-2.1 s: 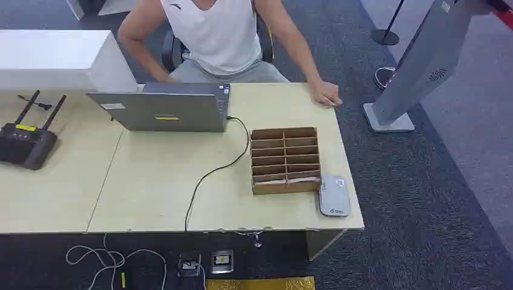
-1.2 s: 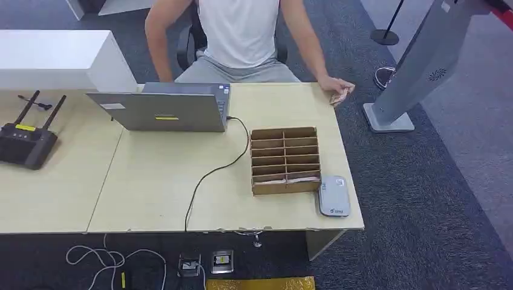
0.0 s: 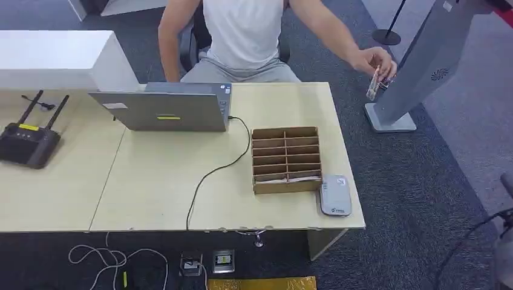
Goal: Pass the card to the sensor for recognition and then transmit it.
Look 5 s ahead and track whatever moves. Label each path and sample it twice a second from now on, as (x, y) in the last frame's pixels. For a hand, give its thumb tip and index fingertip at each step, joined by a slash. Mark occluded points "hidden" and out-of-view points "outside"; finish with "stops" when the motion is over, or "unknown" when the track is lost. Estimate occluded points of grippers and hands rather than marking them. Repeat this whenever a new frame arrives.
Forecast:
small printed card: (374, 83) (404, 60) (420, 28) (400, 34) (383, 57) (369, 68) (358, 68) (360, 80) (364, 118) (362, 143) (349, 157)
hand (human) on the left: (374, 73)/(381, 78) (398, 53)/(406, 48) (412, 24)/(420, 19) (383, 27)/(390, 20) (362, 48)/(370, 45) (343, 61)/(352, 60) (316, 79)/(325, 79) (316, 122)/(322, 121) (316, 125)/(322, 129) stops
right hand (robot): outside outside outside (426, 68)/(463, 0) (394, 43)/(417, 1) (369, 55)/(362, 42) (358, 69)/(353, 63) (359, 81)/(354, 76) (364, 120)/(359, 115) (362, 144)/(358, 139) (350, 159)/(345, 155)

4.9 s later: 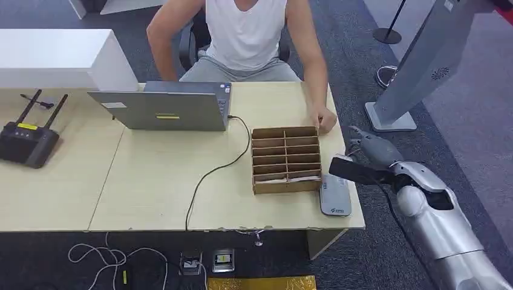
small printed card: (352, 153) (339, 175) (333, 185) (331, 188) (339, 174) (367, 124) (383, 73) (356, 55) (329, 59) (321, 81) (313, 103)
hand (human) on the left: (317, 126)/(322, 130) (317, 126)/(322, 130) (315, 126)/(321, 130) (315, 126)/(320, 130) (314, 126)/(320, 130) (312, 120)/(318, 124) (328, 94)/(335, 91) (345, 60)/(355, 54) (326, 58)/(336, 59) (320, 76)/(327, 77) (313, 94)/(319, 95)
right hand (robot): (353, 155)/(348, 150) (339, 178)/(333, 174) (335, 189)/(330, 184) (333, 194)/(329, 189) (341, 179)/(337, 174) (369, 126)/(363, 121) (384, 75)/(378, 69) (357, 58)/(351, 54) (332, 53)/(332, 39) (326, 53)/(341, 20) (320, 54)/(351, 0)

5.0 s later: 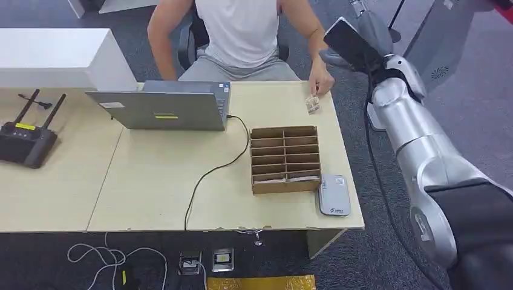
hand (human) on the left: (313, 94)/(319, 95) (316, 95)/(323, 96) (318, 96)/(326, 97) (320, 96)/(328, 99) stops
right hand (robot): (320, 54)/(351, 0) (324, 79)/(347, 22) (324, 111)/(339, 53) (322, 147)/(330, 90) (320, 183)/(321, 127) (319, 184)/(334, 142) (321, 198)/(329, 152) (314, 200)/(320, 156) (312, 194)/(313, 149) (309, 192)/(306, 149) (309, 191)/(304, 151)

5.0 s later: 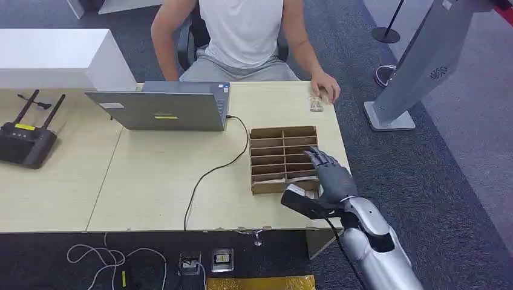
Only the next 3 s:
pale paper card sleeve: (304, 180) (303, 184) (306, 179) (321, 144) (348, 76) (350, 69) (345, 76)
hand (human) on the left: (318, 96)/(331, 101) (319, 94)/(331, 99) (316, 83)/(326, 89) (300, 72)/(304, 84) (309, 69)/(313, 82) (334, 66)/(345, 64) (335, 76)/(345, 73)
right hand (robot): (309, 191)/(304, 151) (309, 189)/(307, 177) (311, 179)/(307, 170) (326, 140)/(321, 131) (353, 74)/(347, 65) (355, 69)/(349, 60) (350, 79)/(345, 70)

